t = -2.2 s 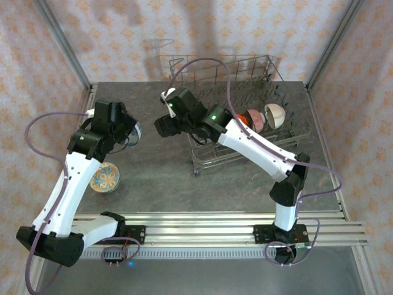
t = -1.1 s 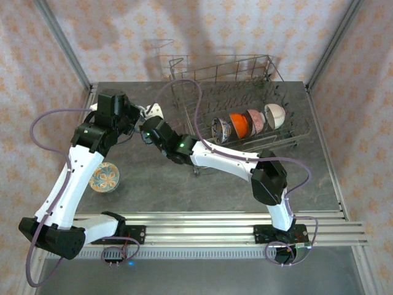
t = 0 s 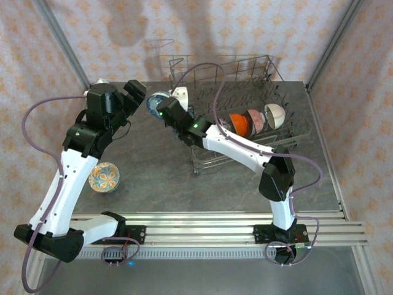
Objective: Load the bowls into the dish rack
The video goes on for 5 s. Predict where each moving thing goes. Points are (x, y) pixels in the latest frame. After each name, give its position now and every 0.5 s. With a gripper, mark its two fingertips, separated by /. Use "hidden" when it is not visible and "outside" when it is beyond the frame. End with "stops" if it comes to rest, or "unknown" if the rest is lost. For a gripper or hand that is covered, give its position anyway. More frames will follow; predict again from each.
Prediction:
blue and white bowl: (160, 104) hidden hidden hidden (267, 82) (265, 84) (263, 85) (260, 86) hidden hidden (256, 87)
robot's left gripper: (126, 106)/(139, 87) (131, 103)/(150, 92) (139, 112)/(159, 106) (132, 117)/(153, 111) (133, 118)/(153, 112) (129, 121)/(150, 114) (123, 126)/(145, 118) (121, 128)/(142, 120) (117, 131)/(137, 121) (98, 155)/(117, 139) (103, 171)/(117, 157)
robot's right gripper: (177, 107)/(178, 107) (236, 76)/(236, 77) (265, 79)/(265, 79) (273, 85)/(273, 85) (271, 83)/(271, 83) (268, 84)/(270, 84) (265, 86)/(269, 87) (259, 87)/(265, 88) (253, 81)/(263, 82) (247, 74)/(260, 74) (235, 101)/(248, 99)

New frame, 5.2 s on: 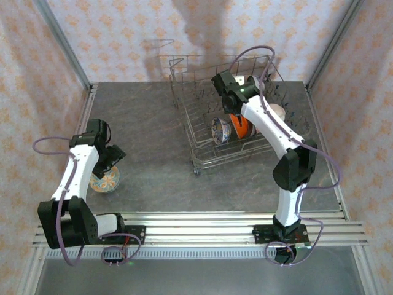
yellow and teal floral bowl: (104, 177) (104, 178) (103, 178) (105, 170) (108, 161) (114, 150) (124, 137) (133, 124) (137, 119) (140, 117) (153, 101)
robot's left gripper: (105, 173)/(119, 160) (111, 175)/(119, 168) (114, 171)/(116, 169) (113, 166)/(113, 166) (108, 152)/(108, 152) (122, 126)/(122, 126) (128, 112)/(129, 112) (130, 111)/(130, 110) (132, 106)/(132, 106) (135, 108)/(137, 101) (130, 99)/(137, 80)
robot's right gripper: (234, 106)/(247, 104) (235, 111)/(248, 110) (233, 113)/(246, 111) (231, 112)/(244, 111) (220, 106)/(232, 105) (177, 107)/(189, 102) (146, 124)/(157, 117) (140, 125)/(150, 119) (146, 119)/(149, 117) (153, 117)/(153, 117) (167, 103)/(167, 103)

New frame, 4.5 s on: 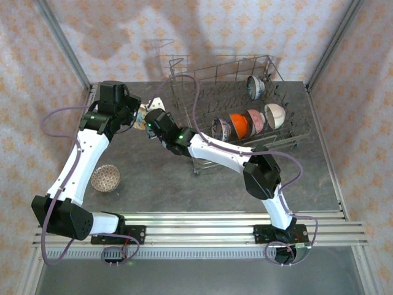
yellow and teal floral bowl: (140, 117) (153, 101) (184, 77) (217, 68) (230, 74) (242, 80) (244, 84) (246, 87) (244, 91) (240, 95) hidden
wire dish rack: (237, 113) (237, 113) (237, 113) (237, 113) (237, 113) (237, 113) (240, 114) (245, 117) stops
dark blue patterned bowl: (221, 130) (221, 130) (221, 130) (221, 130) (221, 130) (221, 130) (225, 132) (231, 135) stops
orange bowl: (239, 125) (239, 125) (239, 125) (239, 125) (239, 125) (239, 125) (243, 127) (249, 129) hidden (249, 129) (249, 129)
pink patterned bowl: (255, 121) (255, 121) (255, 121) hidden hidden hidden hidden (264, 123) (264, 123) (264, 123) hidden
robot's left gripper: (135, 108)/(137, 101) (130, 99)/(137, 80) (130, 96)/(140, 79) (149, 111)/(160, 97) (165, 122)/(177, 110) (170, 121)/(182, 110) (176, 123)/(188, 113) (178, 134)/(192, 126) (156, 129)/(171, 120) (116, 142)/(133, 129) (104, 168)/(121, 154)
robot's right gripper: (153, 117)/(153, 117) (167, 102)/(167, 102) (200, 87)/(200, 87) (229, 75)/(229, 75) (244, 82)/(244, 82) (245, 84)/(245, 84) (250, 86)/(250, 86) (249, 89)/(249, 89) (246, 93)/(246, 93) (237, 96)/(248, 93) (240, 96)/(256, 94)

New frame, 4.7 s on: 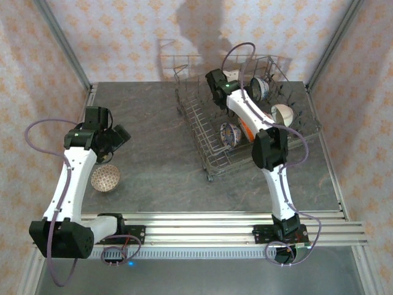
brown lattice-patterned bowl: (106, 178) (106, 178) (106, 178) (106, 178) (107, 179) (113, 166) (120, 150) (127, 137) (133, 132) (136, 129) (140, 127)
robot's left gripper: (105, 153)/(123, 138) (107, 170)/(125, 158) (112, 172)/(125, 164) (117, 175)/(123, 172) (119, 172)/(120, 172) (118, 166)/(118, 166) (118, 134)/(118, 134) (123, 122)/(123, 122) (130, 118)/(130, 118) (131, 116)/(131, 116) (135, 114)/(135, 114)
robot's right gripper: (236, 96)/(250, 93) (241, 103)/(257, 102) (243, 105)/(259, 104) (242, 106)/(259, 104) (242, 105)/(258, 104) (238, 103)/(254, 102) (199, 101)/(215, 95) (149, 134)/(161, 125) (139, 133)/(149, 125) (143, 128)/(151, 123) (148, 124)/(150, 123)

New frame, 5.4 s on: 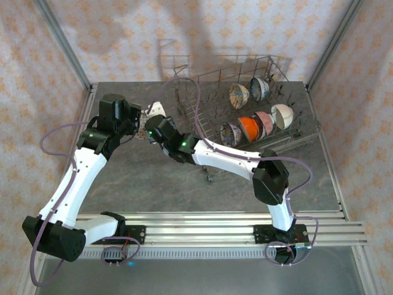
brown lattice-patterned bowl: (144, 125) (155, 113) (168, 92) (199, 65) (216, 73) (227, 81) (229, 86) (229, 94) (227, 98) (224, 101) (222, 102)
robot's left gripper: (138, 114)/(138, 108) (130, 111)/(135, 89) (110, 104)/(120, 82) (134, 112)/(146, 96) (157, 121)/(171, 109) (159, 121)/(174, 111) (156, 121)/(171, 111) (157, 122)/(172, 111) (160, 123)/(175, 112) (165, 114)/(181, 105) (182, 111)/(197, 105)
robot's right gripper: (154, 120)/(155, 120) (172, 109)/(172, 109) (186, 90)/(187, 90) (217, 67)/(217, 67) (226, 74)/(226, 74) (231, 82)/(231, 82) (233, 87)/(233, 87) (233, 93)/(233, 93) (227, 97)/(234, 96) (224, 97)/(240, 93) (231, 97)/(250, 94)

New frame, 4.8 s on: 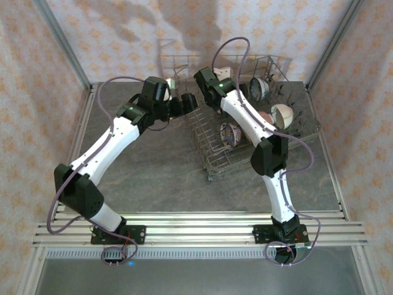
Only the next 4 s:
blue and white bowl: (259, 89) (259, 89) (257, 90) (252, 93) (235, 98) (231, 98) stops
yellow and teal floral bowl: hidden hidden hidden (232, 99) (211, 102) (208, 100) stops
brown lattice-patterned bowl: (222, 102) (222, 102) (221, 102) (215, 103) (195, 104) (190, 101) stops
wire dish rack: (245, 117) (245, 117) (243, 117) (236, 118) (209, 118) (201, 117) stops
dark blue patterned bowl: (231, 135) (231, 135) (229, 136) (221, 137) (190, 139) (182, 136) stops
orange bowl: hidden (249, 129) (247, 129) (239, 131) (207, 135) (199, 134) stops
pink patterned bowl: (264, 123) hidden hidden (255, 126) (225, 133) (218, 132) stops
plain white bowl: (282, 116) (282, 116) (281, 118) (274, 121) (248, 130) (241, 130) stops
robot's left gripper: (177, 110)/(194, 103) (189, 110)/(198, 106) (195, 107)/(195, 107) (185, 108)/(185, 108) (145, 102)/(145, 102) (132, 95)/(146, 92) (92, 117)/(116, 109) (95, 153)/(116, 144) (104, 146)/(125, 139)
robot's right gripper: (225, 94)/(244, 91) (248, 101)/(268, 100) (271, 103)/(292, 106) (278, 100)/(298, 104) (280, 102)/(301, 107) (285, 111)/(308, 119) (286, 135)/(307, 144) (272, 136)/(293, 143) (270, 132)/(291, 139)

